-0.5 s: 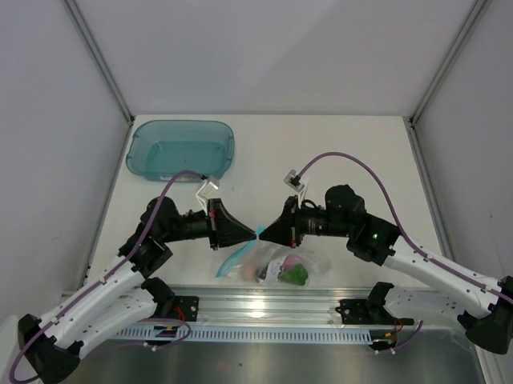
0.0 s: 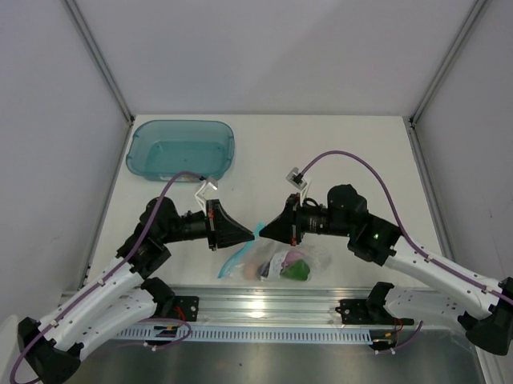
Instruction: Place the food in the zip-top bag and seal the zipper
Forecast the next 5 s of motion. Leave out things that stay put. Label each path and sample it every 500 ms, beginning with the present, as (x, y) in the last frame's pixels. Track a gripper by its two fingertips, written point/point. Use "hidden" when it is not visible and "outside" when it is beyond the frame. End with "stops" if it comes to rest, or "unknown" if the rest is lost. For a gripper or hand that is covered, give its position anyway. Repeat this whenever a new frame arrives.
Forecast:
clear zip-top bag of food with blue zipper: (276, 258) (270, 258) (265, 258) (263, 259) (263, 260) (263, 261) (263, 261) (263, 260) (263, 258) (264, 254) (266, 254)
robot's left gripper: (254, 235)/(254, 235) (252, 238)/(252, 238) (249, 240)/(249, 240) stops
robot's right gripper: (260, 231)/(260, 231) (267, 222)/(267, 222) (274, 220)/(274, 220) (283, 217)/(284, 217) (267, 226)/(269, 219) (272, 217)/(276, 211) (266, 232)/(268, 224) (256, 238)/(257, 237) (258, 230)/(258, 230) (267, 221)/(267, 221) (275, 219)/(275, 219)

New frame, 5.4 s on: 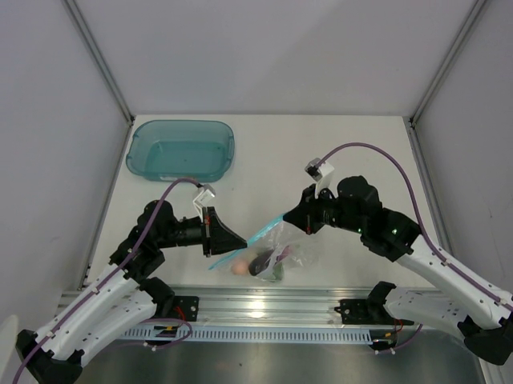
clear zip-top bag of food with blue zipper: (268, 251) (269, 251) (275, 248) (282, 245) (285, 247) (281, 239) (280, 219) (294, 200) (304, 188) (304, 192) (303, 193)
robot's left gripper: (247, 243)/(247, 243) (245, 244)/(245, 244) (243, 244)/(243, 244) (240, 242)/(240, 242) (237, 242)/(237, 242) (241, 227)/(242, 227) (229, 189)/(248, 196) (215, 196)/(234, 205) (218, 207)/(238, 215) (219, 209)/(238, 218) (219, 217)/(238, 223)
robot's right gripper: (285, 215)/(285, 215) (288, 217)/(288, 217) (300, 214)/(300, 214) (310, 212)/(310, 212) (314, 216)/(314, 216) (311, 216)/(311, 216) (316, 189)/(316, 189) (328, 169)/(328, 169) (327, 155)/(327, 155) (319, 160)/(341, 165) (308, 163)/(336, 165)

